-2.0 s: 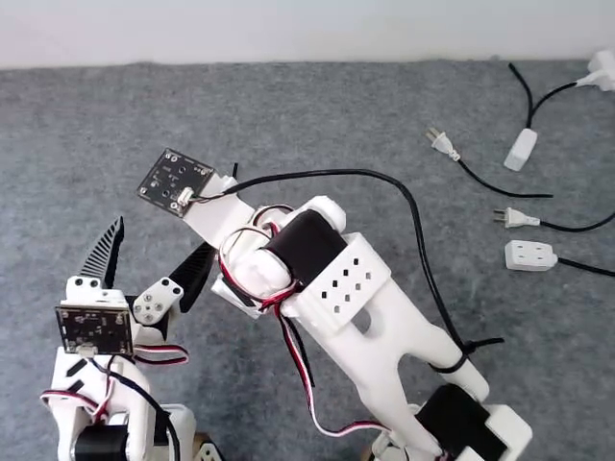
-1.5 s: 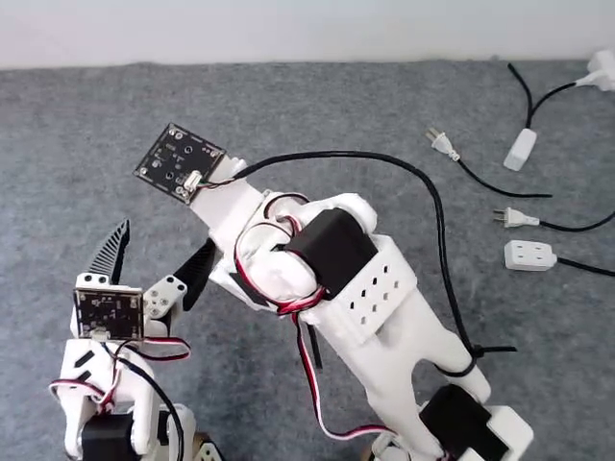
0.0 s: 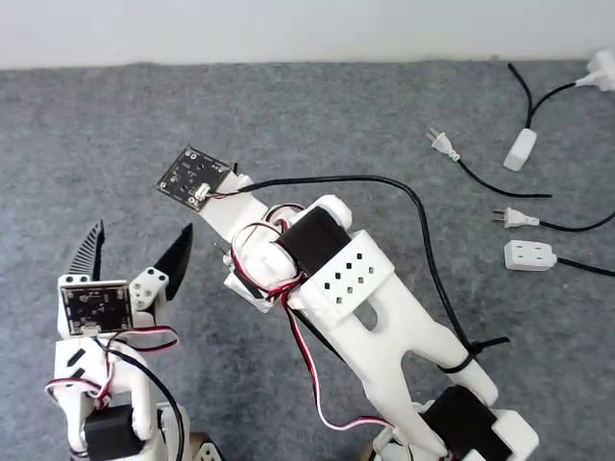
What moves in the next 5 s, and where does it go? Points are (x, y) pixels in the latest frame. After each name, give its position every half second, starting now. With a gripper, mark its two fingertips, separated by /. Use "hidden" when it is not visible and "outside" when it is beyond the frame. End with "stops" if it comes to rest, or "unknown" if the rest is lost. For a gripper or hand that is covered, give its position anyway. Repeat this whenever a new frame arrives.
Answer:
white plug with short black cord: (261, 279) (287, 270) (298, 261) hidden (303, 244) (301, 240) (298, 233) (268, 255) (261, 265) hidden hidden
left gripper: (102, 220)/(192, 223) (90, 219)/(181, 218) (85, 219)/(177, 216) (87, 219)/(179, 216) (89, 219)/(180, 217) (99, 218)/(189, 219) (113, 216)/(202, 223) (122, 211)/(212, 221) (123, 212)/(212, 222) (128, 216)/(215, 226) (143, 218)/(227, 232)
right gripper: (237, 272)/(253, 255) (266, 261)/(282, 247) (279, 253)/(295, 240) (279, 250)/(294, 237) (284, 240)/(300, 227) (284, 231)/(300, 218) (281, 223)/(296, 210) (246, 245)/(261, 230) (239, 254)/(255, 238) stops

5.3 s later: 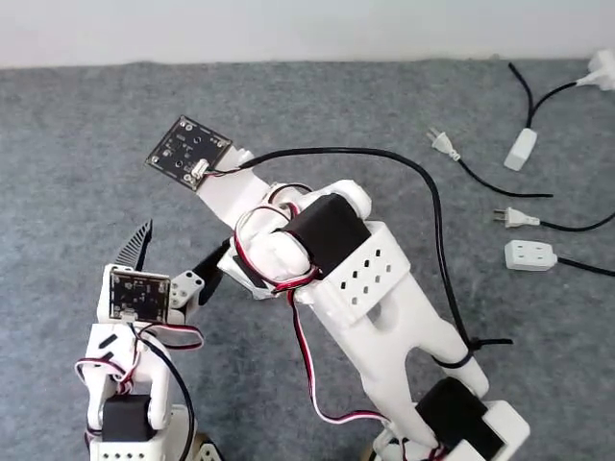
left gripper: (152, 219)/(234, 236) (155, 219)/(236, 237) (92, 217)/(179, 214) (54, 231)/(123, 209) (15, 246)/(68, 205) (0, 255)/(40, 205) (0, 261)/(32, 207) stops
right gripper: (245, 253)/(261, 237) (245, 253)/(261, 237) (236, 268)/(247, 249) (244, 268)/(249, 248) (252, 268)/(251, 248) (262, 263)/(257, 244) (268, 257)/(262, 238) (262, 259)/(256, 240) (256, 260)/(250, 241) (257, 260)/(251, 240) (264, 265)/(258, 246)

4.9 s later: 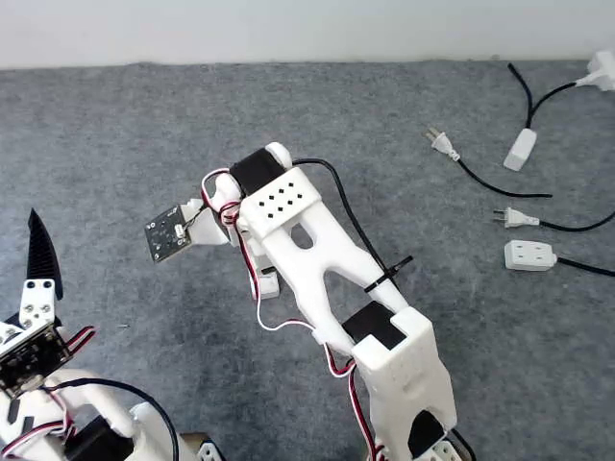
left gripper: (0, 261)/(32, 207) (0, 261)/(34, 209) (0, 261)/(35, 209) (0, 261)/(35, 209) (0, 261)/(35, 209) (0, 261)/(35, 209) (0, 261)/(35, 209) (0, 261)/(35, 209) (0, 261)/(35, 209) (0, 258)/(40, 208) (0, 246)/(68, 206)

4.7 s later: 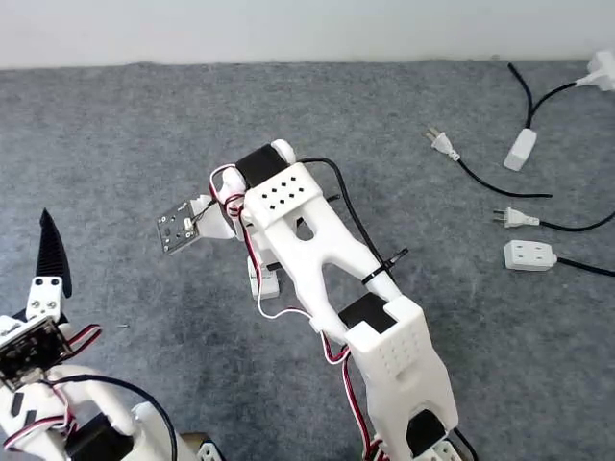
left gripper: (0, 255)/(44, 207) (0, 240)/(85, 205) (65, 225)/(157, 215) (104, 216)/(200, 221) (115, 216)/(208, 224) (127, 216)/(217, 227) (135, 217)/(224, 231) (93, 220)/(182, 219) (17, 232)/(110, 210) (1, 245)/(76, 209) (0, 248)/(70, 209)
right gripper: (268, 259)/(262, 240) (263, 251)/(258, 231) (249, 249)/(246, 229) (241, 249)/(238, 228) (242, 249)/(239, 228) (243, 249)/(241, 228) (244, 250)/(242, 229) (244, 258)/(242, 237) (246, 271)/(242, 251) (258, 268)/(252, 249) (259, 266)/(253, 247)

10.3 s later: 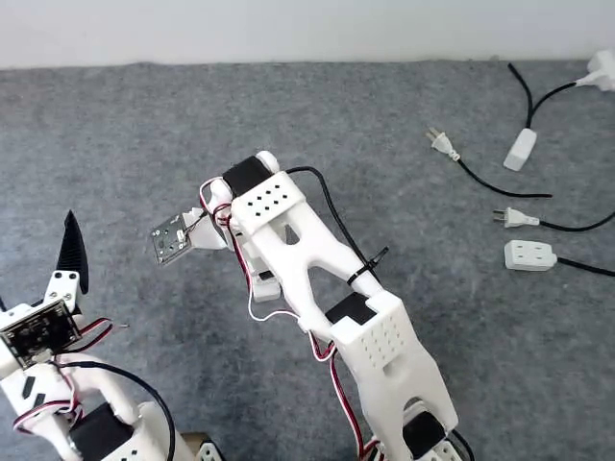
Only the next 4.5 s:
left gripper: (0, 248)/(70, 209) (0, 248)/(70, 209) (44, 223)/(134, 209) (88, 227)/(182, 234) (142, 268)/(223, 293) (158, 297)/(233, 319) (164, 308)/(238, 333) stops
right gripper: (264, 274)/(258, 255) (261, 274)/(256, 251) (243, 226)/(268, 194) (306, 191)/(362, 165) (358, 280)/(401, 238) (389, 307)/(430, 274) (394, 315)/(429, 299) (400, 319)/(422, 310) (415, 311)/(429, 305) (419, 309)/(430, 305)

